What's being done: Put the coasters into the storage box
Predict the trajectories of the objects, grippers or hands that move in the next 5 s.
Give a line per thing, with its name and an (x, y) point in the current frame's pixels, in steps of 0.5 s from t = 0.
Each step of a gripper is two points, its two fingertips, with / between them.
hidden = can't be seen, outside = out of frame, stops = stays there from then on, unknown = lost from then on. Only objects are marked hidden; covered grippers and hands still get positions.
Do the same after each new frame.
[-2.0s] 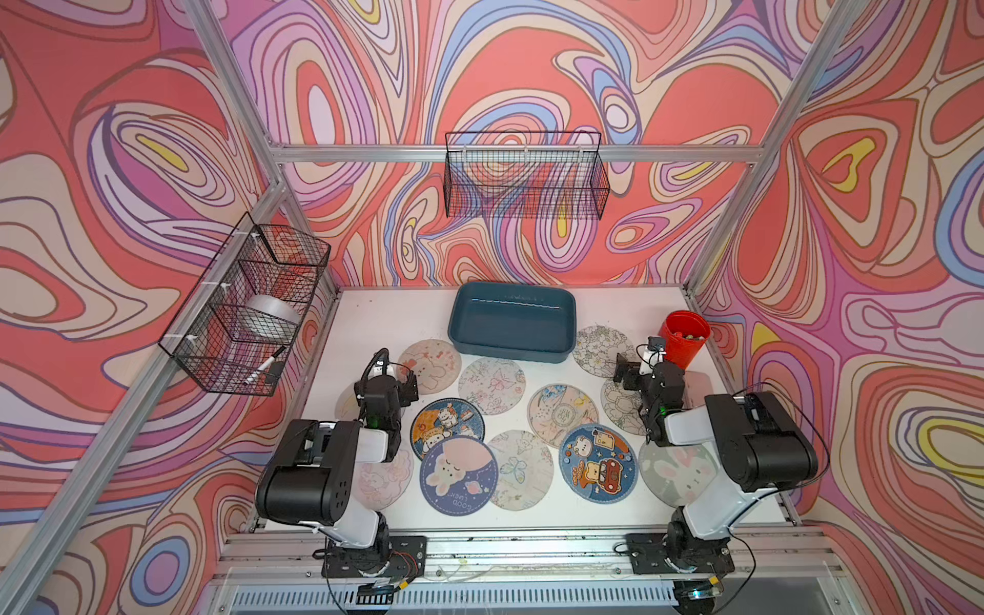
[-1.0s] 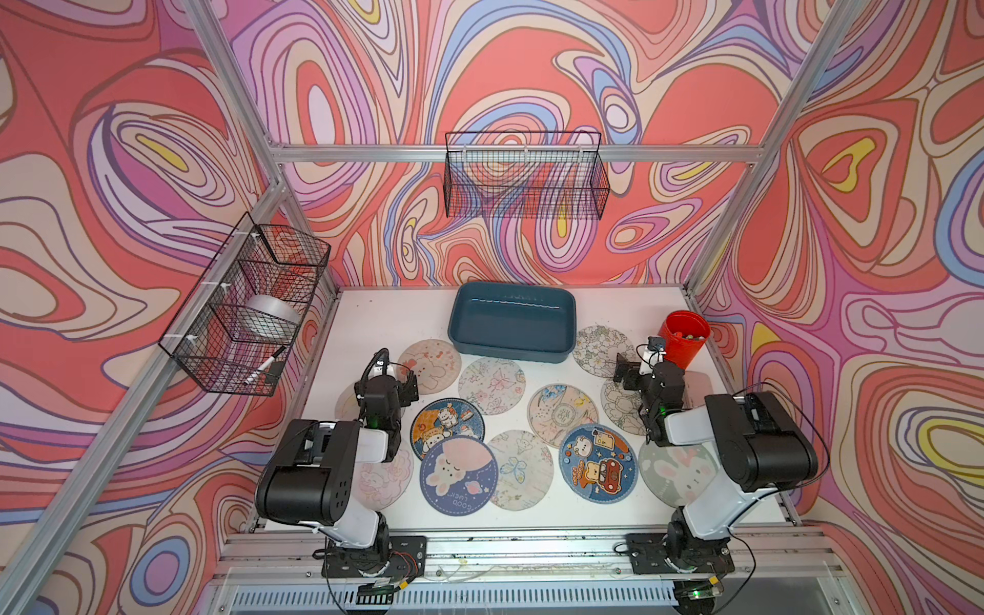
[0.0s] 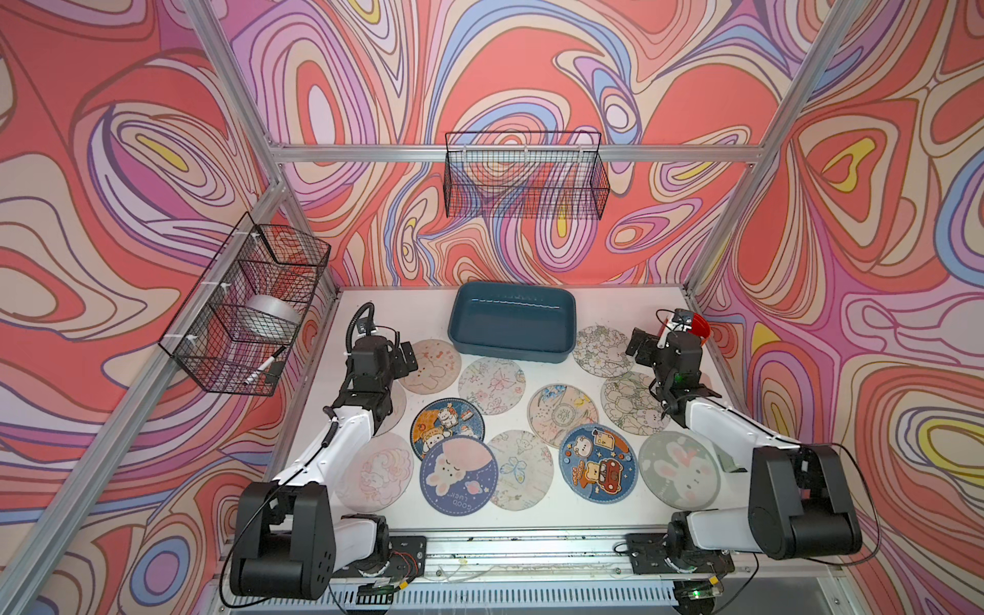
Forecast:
pale pink floral coaster: (492, 384) (492, 384) (492, 384) (492, 384) (492, 384) (490, 384) (487, 383) (487, 383) (489, 377) (492, 345) (495, 313)
robot's left gripper: (368, 356)/(406, 346) (405, 385)/(438, 370) (442, 400)/(473, 385) (461, 401)/(490, 386) (468, 402)/(495, 387) (471, 399)/(498, 385) (471, 398)/(498, 384) (471, 398)/(498, 384) (465, 394)/(495, 382) (460, 382)/(491, 372) (451, 390)/(483, 379)
robot's right gripper: (635, 330)/(672, 341) (623, 353)/(656, 370) (577, 366)/(609, 377) (527, 375)/(556, 382) (509, 377)/(536, 383) (502, 379)/(527, 385) (496, 383)/(514, 387) (500, 387)/(502, 388) (505, 371)/(507, 372) (517, 343)/(519, 343) (503, 313)/(505, 313)

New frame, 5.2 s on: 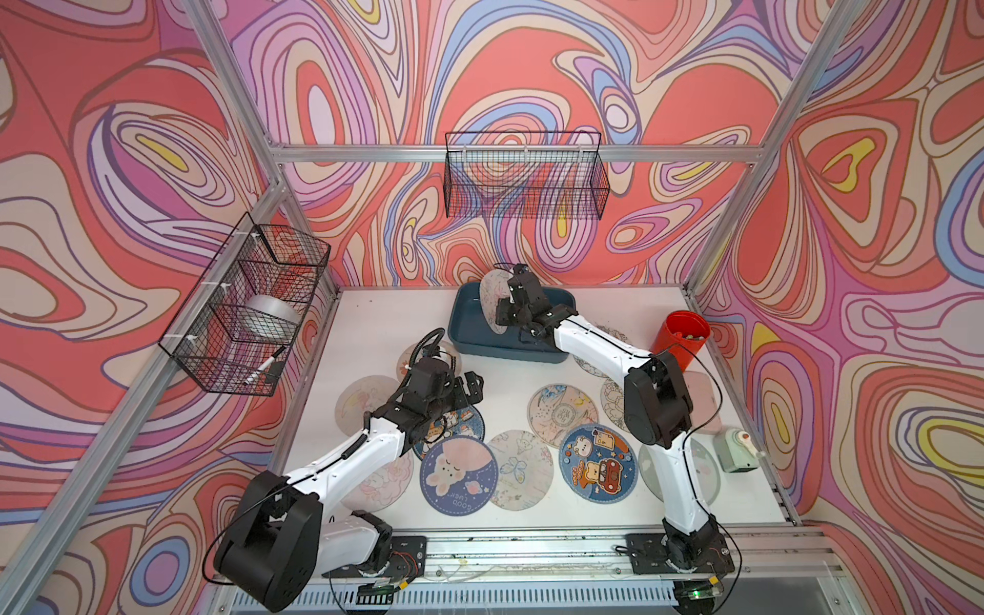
pale pink floral coaster: (497, 300) (511, 309) (525, 317) (537, 324) stops
robot's left gripper: (449, 390)/(482, 380) (441, 386)/(475, 376) (440, 389)/(473, 378) (434, 391)/(469, 380) (425, 407)/(460, 393) (418, 435)/(453, 417) (420, 452)/(452, 431) (431, 468)/(465, 449) stops
robot's right gripper: (503, 306)/(504, 306) (538, 319)/(540, 320) (537, 325)/(560, 328) (536, 307)/(567, 310) (500, 339)/(529, 335) (484, 372)/(505, 367) (490, 423)/(507, 419) (489, 450)/(504, 445) (484, 459)/(496, 456) (478, 460)/(484, 459) (476, 454)/(477, 454)

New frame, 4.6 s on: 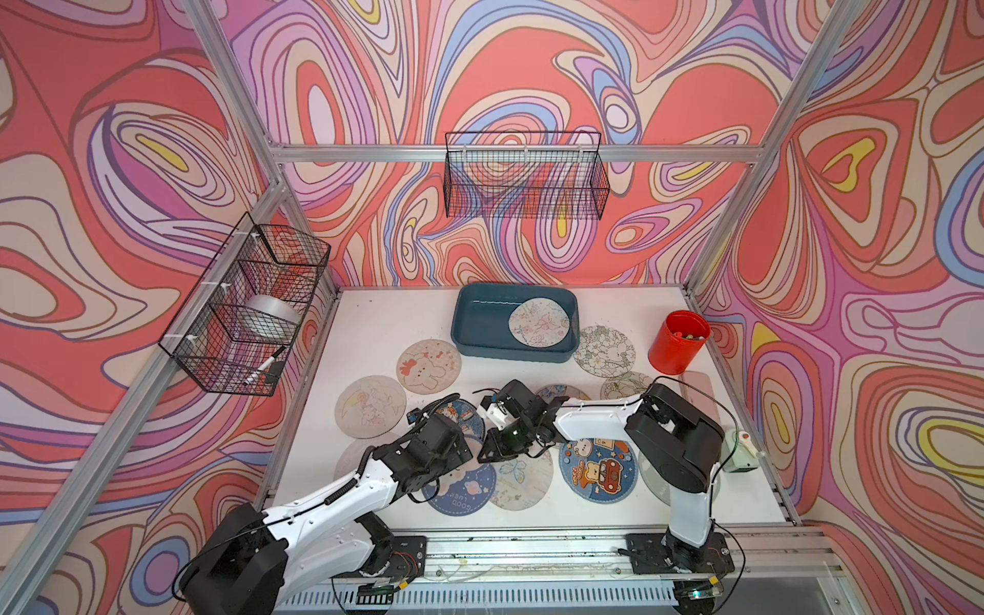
purple bunny coaster: (458, 475) (460, 468) (487, 393) (512, 319) (509, 314) (515, 317) stops
robot's left gripper: (431, 466)/(465, 447) (431, 463)/(465, 445) (441, 419)/(477, 407) (459, 402)/(494, 398) (460, 402)/(496, 400) (456, 402)/(491, 398) (444, 406)/(479, 396) (433, 415)/(467, 400) (428, 426)/(462, 409) (424, 446)/(457, 426) (428, 440)/(459, 418)
robot's right gripper: (478, 460)/(482, 460) (476, 450)/(477, 450) (487, 379)/(488, 379) (513, 315)/(514, 314) (509, 308)/(510, 308) (535, 317)/(536, 317) (533, 325)/(550, 326) (533, 308)/(559, 307) (498, 347)/(522, 340) (484, 382)/(505, 377) (473, 412)/(491, 408)

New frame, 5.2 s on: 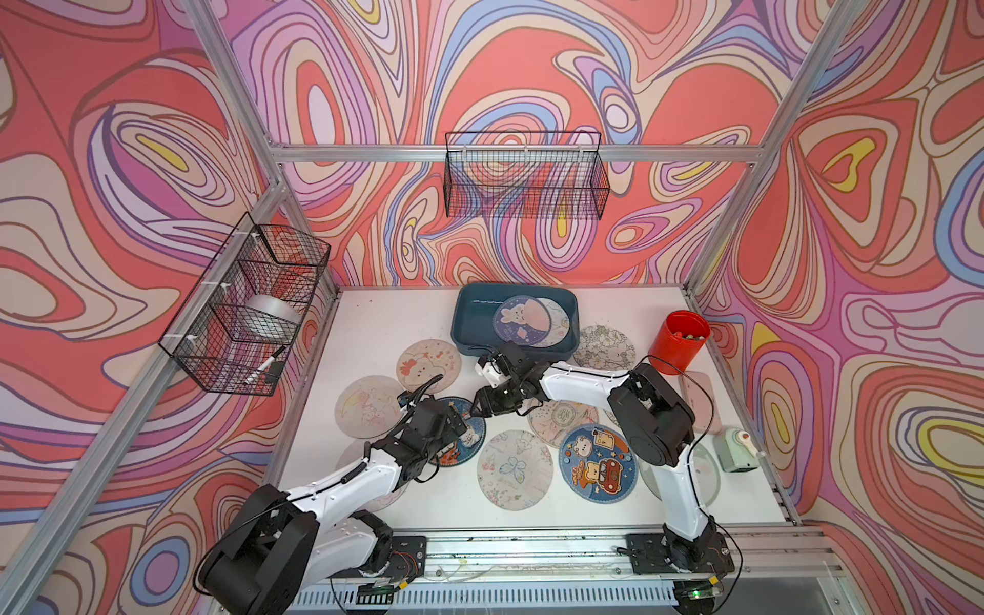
blue and orange cartoon coaster: (449, 430) (447, 429) (453, 416) (465, 387) (490, 326) (509, 306) (518, 320) stops
robot's left gripper: (429, 439)/(459, 417) (430, 438)/(460, 416) (430, 437)/(461, 417) (443, 422)/(475, 409) (455, 421)/(486, 409) (461, 416)/(492, 406) (461, 417)/(492, 407) (462, 411)/(493, 400) (457, 416)/(489, 404) (460, 436)/(495, 428) (461, 443)/(497, 436)
robot's right gripper: (471, 414)/(485, 411) (462, 419)/(471, 417) (465, 418)/(466, 418) (478, 376)/(479, 375) (503, 322)/(504, 322) (511, 306)/(512, 306) (532, 321)/(535, 321) (528, 322)/(550, 324) (528, 311)/(551, 311) (526, 352)/(548, 351) (535, 411)/(556, 410)

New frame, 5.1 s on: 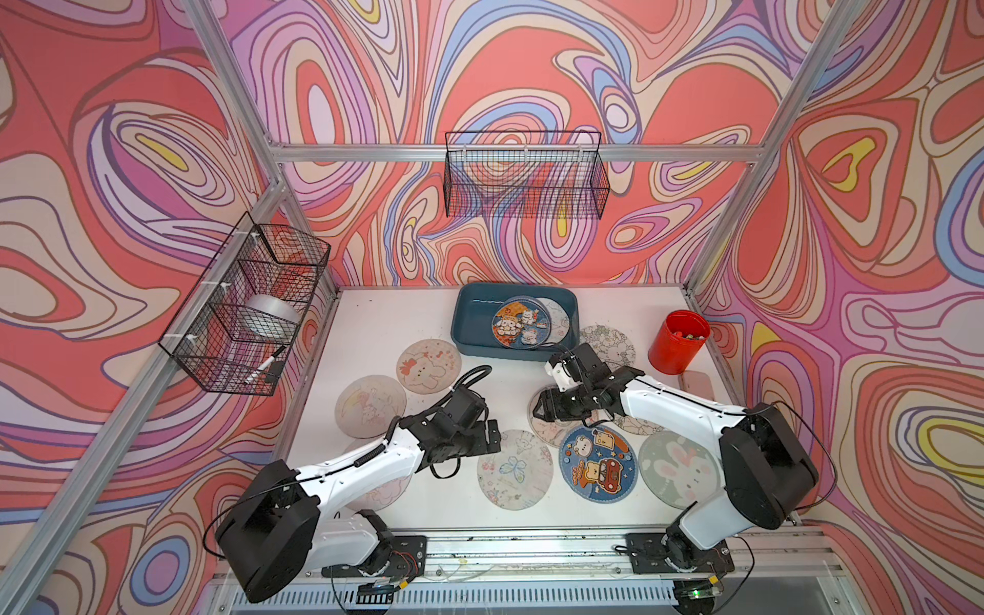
cream butterfly coaster: (515, 469) (515, 469) (515, 469) (515, 469) (512, 470) (511, 468) (508, 434) (502, 374) (506, 314) stops
robot's left gripper: (462, 444)/(499, 438) (470, 452)/(507, 448) (474, 453)/(510, 449) (474, 460)/(512, 460) (474, 465)/(513, 466) (480, 460)/(518, 460) (469, 454)/(508, 454) (464, 432)/(503, 429) (460, 418)/(496, 410) stops
robot's right gripper: (534, 415)/(553, 414) (535, 441)/(551, 441) (539, 456)/(554, 455) (541, 462)/(556, 462) (533, 460)/(546, 460) (531, 459)/(533, 459) (522, 428)/(523, 428) (511, 369)/(512, 368) (516, 312)/(517, 312) (508, 303)/(509, 303) (524, 314)/(525, 314)

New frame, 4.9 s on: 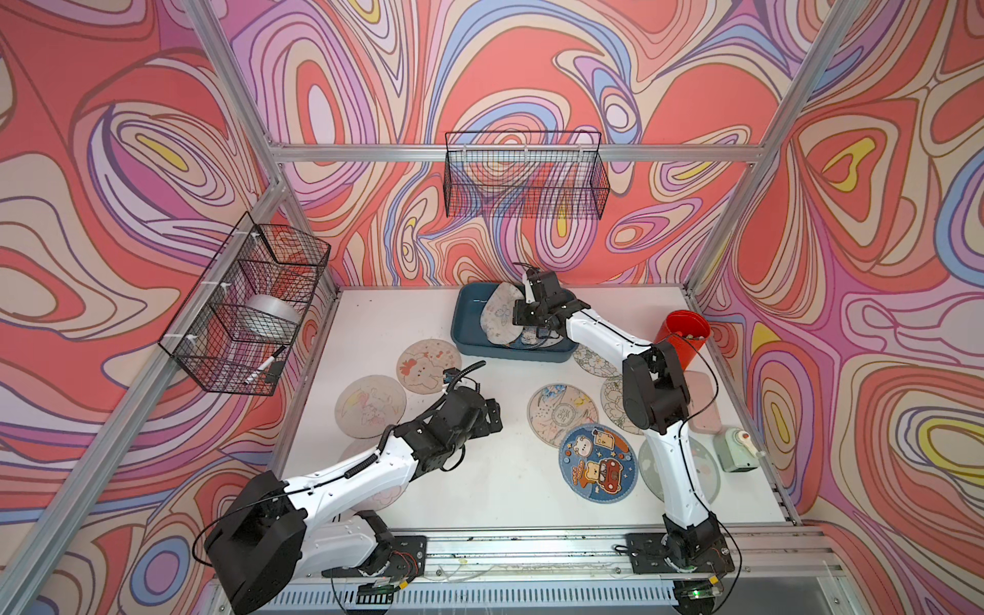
robot's left gripper: (461, 415)/(498, 407) (463, 419)/(500, 411) (467, 420)/(503, 413) (484, 417)/(519, 413) (498, 415)/(533, 412) (529, 417)/(565, 425) (549, 432)/(584, 451) (543, 437)/(577, 458) stops
robot's right gripper: (516, 311)/(517, 311) (527, 318)/(535, 319) (531, 315)/(549, 316) (550, 321)/(569, 322) (567, 370)/(586, 371) (587, 410)/(607, 414) (606, 443)/(628, 449) (609, 451)/(631, 460) (613, 464)/(639, 477) stops

